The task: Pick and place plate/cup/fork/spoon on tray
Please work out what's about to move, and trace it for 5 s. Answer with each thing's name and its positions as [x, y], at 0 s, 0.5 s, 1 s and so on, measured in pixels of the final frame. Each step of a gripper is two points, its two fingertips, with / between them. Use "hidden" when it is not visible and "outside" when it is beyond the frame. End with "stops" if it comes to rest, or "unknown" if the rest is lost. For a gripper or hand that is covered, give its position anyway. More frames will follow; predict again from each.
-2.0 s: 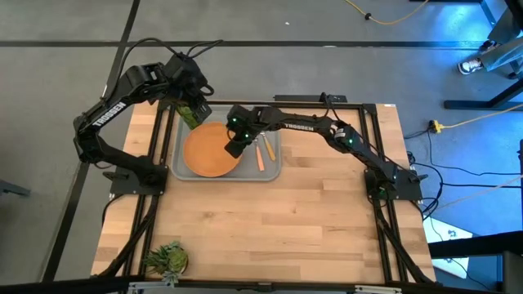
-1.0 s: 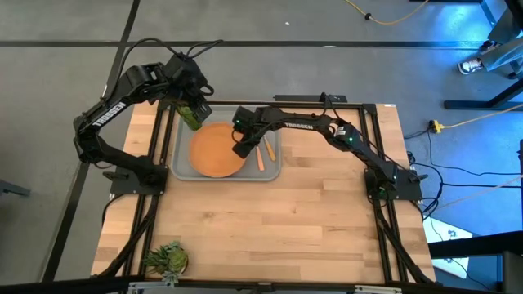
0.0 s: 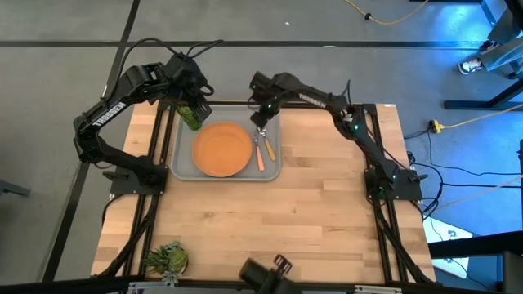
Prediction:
robot's right gripper: [265, 118]/[265, 118] [263, 114]/[263, 114] [263, 118]/[263, 118] [263, 121]/[263, 121] [264, 123]/[264, 123] [262, 121]/[262, 121] [266, 124]/[266, 124] [270, 137]/[270, 137] [267, 139]/[269, 138] stops

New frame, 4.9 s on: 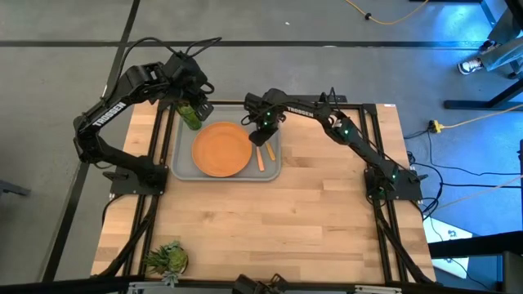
robot's left gripper: [205, 96]/[207, 98] [205, 96]/[207, 98] [205, 96]/[207, 98] [205, 96]/[207, 98] [205, 96]/[207, 98] [203, 98]/[205, 100] [203, 98]/[205, 100] [203, 98]/[205, 100] [203, 98]/[205, 100] [196, 104]/[198, 106] [187, 131]/[187, 131]

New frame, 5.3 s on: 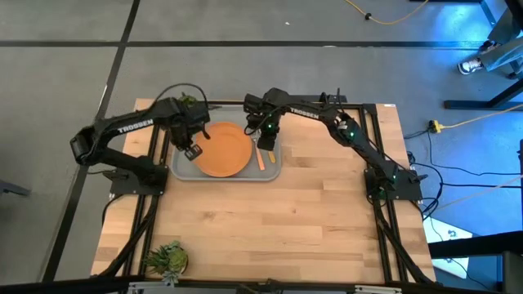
orange plate: [222, 149] [222, 149] [227, 151] [229, 152] [229, 152] [229, 152] [229, 152] [230, 153] [233, 157] [235, 159] [240, 168]
gray tray: [226, 143] [226, 143] [231, 144] [233, 145] [233, 145] [233, 145] [233, 145] [234, 146] [239, 150] [241, 153] [248, 161]
green cup: [189, 113] [189, 113] [193, 113] [195, 113] [195, 113] [195, 113] [195, 113] [196, 113] [200, 116] [202, 121] [207, 128]
fork with peach handle: [258, 152] [258, 152] [262, 153] [264, 154] [264, 154] [264, 154] [264, 154] [265, 155] [269, 159] [271, 161] [278, 169]
spoon with orange handle: [267, 145] [267, 145] [271, 147] [273, 148] [273, 148] [273, 148] [273, 148] [274, 149] [279, 152] [280, 154] [287, 161]
robot's left gripper: [184, 148]/[184, 148] [184, 157]/[184, 157] [185, 158]/[185, 158] [185, 159]/[185, 159] [189, 159]/[189, 159] [191, 165]/[191, 165] [189, 167]/[189, 167] [190, 168]/[190, 168] [192, 176]/[192, 176] [195, 184]/[195, 184] [198, 192]/[198, 192]
robot's right gripper: [268, 141]/[268, 141] [273, 136]/[273, 136] [278, 143]/[278, 143] [281, 151]/[281, 151] [279, 151]/[279, 151] [270, 163]/[270, 163] [270, 161]/[270, 161] [275, 173]/[275, 173] [281, 177]/[281, 177] [282, 180]/[282, 180] [289, 189]/[289, 188]

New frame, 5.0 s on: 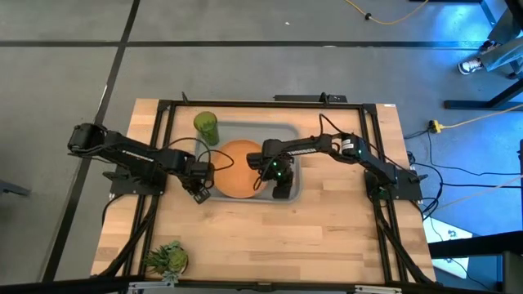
orange plate: [240, 168] [248, 176] stops
gray tray: [248, 161] [254, 168] [255, 172] stops
green cup: [207, 128] [212, 136] [214, 140] stops
fork with peach handle: [278, 169] [285, 176] stops
spoon with orange handle: [287, 161] [294, 167] stops
robot's left gripper: [198, 192]/[198, 192] [204, 201]/[204, 201] [203, 203]/[203, 203] [204, 208]/[204, 208] [204, 206]/[204, 206] [212, 205]/[212, 205] [226, 187]/[226, 187] [199, 158]/[199, 158] [177, 147]/[177, 147] stops
robot's right gripper: [289, 189]/[289, 188] [300, 194]/[300, 194] [306, 203]/[306, 202] [307, 201]/[307, 201] [303, 194]/[303, 194] [303, 188]/[303, 188] [315, 170]/[315, 169] [337, 152]/[337, 152] [343, 157]/[343, 156] [351, 157]/[351, 156] [345, 159]/[345, 159]

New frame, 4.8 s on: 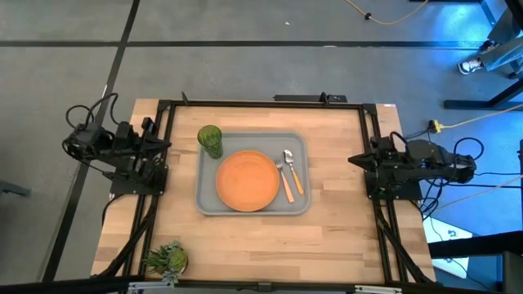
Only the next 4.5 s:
robot's left gripper: [172, 144]/[172, 144] [184, 156]/[184, 156] [197, 170]/[197, 170] [205, 180]/[205, 180] stops
robot's right gripper: [348, 159]/[348, 159] [338, 165]/[338, 165] [329, 174]/[329, 174] [329, 177]/[329, 176] [325, 178]/[325, 178] stops

